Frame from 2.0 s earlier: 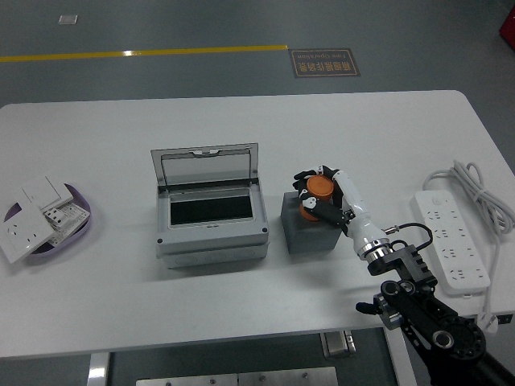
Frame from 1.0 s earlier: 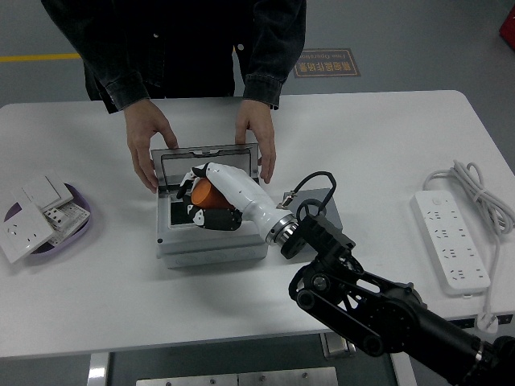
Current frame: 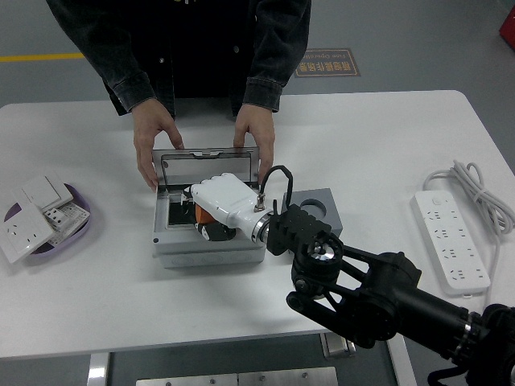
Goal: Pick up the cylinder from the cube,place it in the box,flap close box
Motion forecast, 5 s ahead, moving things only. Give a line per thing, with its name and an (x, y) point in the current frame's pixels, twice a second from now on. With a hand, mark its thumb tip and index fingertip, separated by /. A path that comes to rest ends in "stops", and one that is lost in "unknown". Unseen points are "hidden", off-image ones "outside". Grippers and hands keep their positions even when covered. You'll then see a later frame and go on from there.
grey box with transparent hinged lid: (209, 211) (209, 211) (209, 211) (209, 211) (209, 212) (210, 221) stops
black and white robot hand: (198, 227)/(183, 203) (181, 233)/(176, 199) (157, 224)/(152, 186) (177, 147)/(181, 117) (192, 172)/(193, 143) (200, 195)/(203, 165) (225, 190)/(223, 163) (279, 130)/(283, 101) (389, 131)/(392, 101) (439, 125)/(444, 96) (441, 123)/(448, 96)
human hand on the left: (181, 149)/(155, 187) (182, 148)/(155, 187) (182, 148)/(155, 186) (179, 147)/(155, 187) (179, 149)/(155, 187) (164, 140)/(146, 176) (113, 95)/(110, 127) outside outside outside outside
human hand on the right: (238, 147)/(262, 183) (237, 147)/(262, 185) (237, 146)/(262, 186) (237, 145)/(262, 186) (238, 146)/(263, 185) (230, 139)/(255, 167) (207, 115)/(218, 130) outside outside outside outside

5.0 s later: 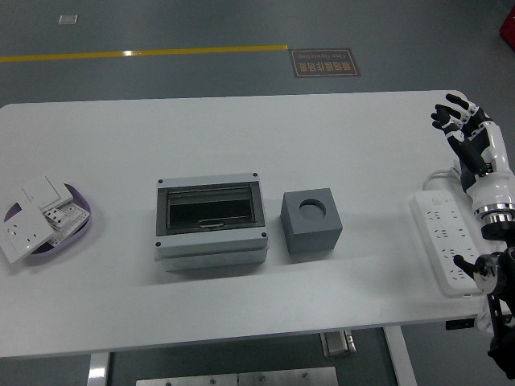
black and white robot hand: (441, 123)/(447, 96) (447, 121)/(451, 88) (447, 122)/(449, 90) (448, 128)/(444, 99) (455, 134)/(450, 105) (456, 138)/(450, 109) (455, 138)/(448, 109) (456, 138)/(448, 111) (458, 140)/(447, 113) (453, 137)/(444, 111) (454, 130)/(445, 104)

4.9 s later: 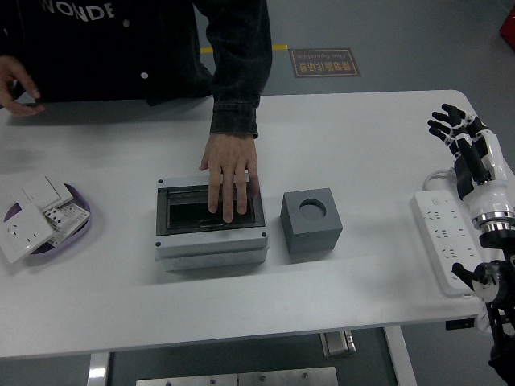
orange cylinder: hidden hidden hidden hidden (290, 202) (316, 199) stops
grey box with transparent hinged lid: (212, 222) (212, 222) (211, 211) (210, 211) (209, 211) (212, 210) (225, 202) (228, 199) stops
black and white robot hand: (452, 133)/(443, 106) (460, 121)/(450, 93) (457, 122)/(448, 94) (460, 125)/(452, 98) (462, 127)/(453, 100) (461, 129)/(453, 102) (461, 130)/(453, 104) (457, 130)/(450, 104) (433, 136)/(427, 110) (362, 150)/(360, 124) (311, 170)/(315, 150)
human hand on the left: (39, 96)/(43, 109) (128, 73)/(127, 84) (134, 62)/(134, 70) (135, 64)/(135, 72) (138, 78)/(136, 89) (160, 128)/(144, 157) (160, 139)/(138, 183) (10, 51)/(14, 87) outside outside outside
human hand on the right: (201, 169)/(212, 211) (216, 171)/(216, 211) (207, 159)/(206, 182) (222, 180)/(219, 198) (287, 185)/(289, 196) (305, 168)/(299, 183) (228, 151)/(259, 175) (172, 101)/(190, 105) outside outside outside

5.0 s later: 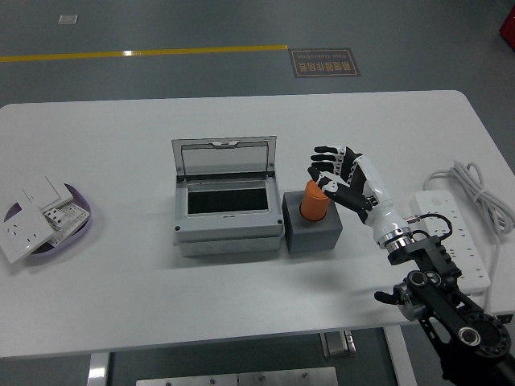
orange cylinder: (316, 199) (316, 199) (316, 200) (316, 200) (308, 195) (263, 183) (232, 195) (235, 200) (233, 201) (226, 208) (222, 211)
black and white robot hand: (311, 170)/(315, 150) (291, 190)/(296, 167) (294, 192)/(295, 170) (298, 192)/(295, 175) (291, 188)/(285, 174) (243, 182)/(233, 170) (214, 208)/(205, 193) (218, 212)/(209, 195) (214, 212)/(201, 187) (191, 196)/(191, 165) (185, 168)/(192, 137)
human hand on the left: outside outside outside outside (139, 107)/(135, 129) (195, 138)/(175, 179) stops
human hand on the right: outside outside outside outside (235, 118)/(251, 133) (253, 137)/(280, 170) (257, 137)/(278, 176) stops

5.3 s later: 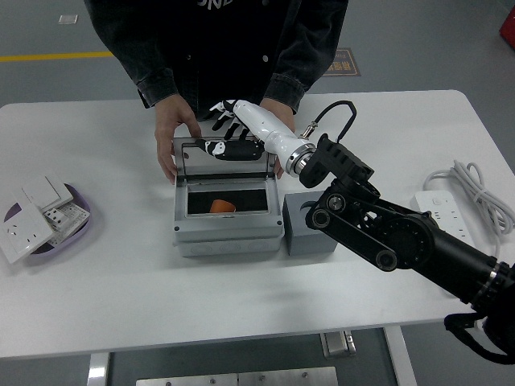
grey box with transparent hinged lid: (228, 199) (228, 200) (228, 201) (228, 203) (228, 208) stops
black and white robot hand: (196, 142)/(204, 117) (197, 151)/(202, 126) (201, 140)/(206, 118) (203, 144)/(206, 124) (210, 184)/(211, 162) (228, 177)/(230, 155) (271, 148)/(275, 129) (354, 133)/(360, 107) (410, 145)/(419, 105) (418, 148)/(429, 109) (431, 145)/(444, 107)
human hand on the left: (198, 137)/(175, 180) (199, 141)/(174, 179) (200, 140)/(175, 179) (200, 140)/(175, 180) (200, 148)/(175, 186) (91, 96)/(82, 128) (10, 55)/(11, 84) outside outside outside outside
human hand on the right: (257, 136)/(278, 177) (257, 138)/(278, 178) (258, 138)/(278, 177) (258, 139)/(278, 177) (258, 146)/(289, 176) (167, 120)/(187, 139) (100, 99)/(108, 112) outside outside outside outside

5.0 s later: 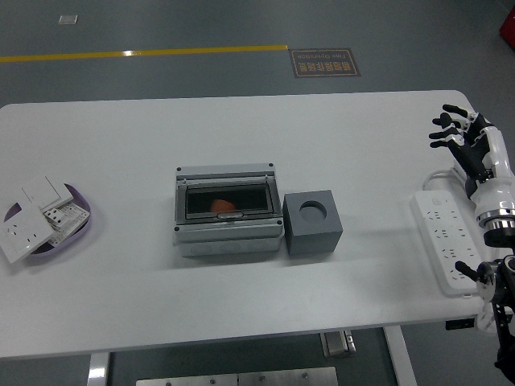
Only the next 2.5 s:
black and white robot hand: (431, 145)/(444, 107) (430, 134)/(444, 95) (443, 123)/(459, 94) (449, 111)/(463, 92) (446, 111)/(459, 93) (441, 115)/(453, 98)

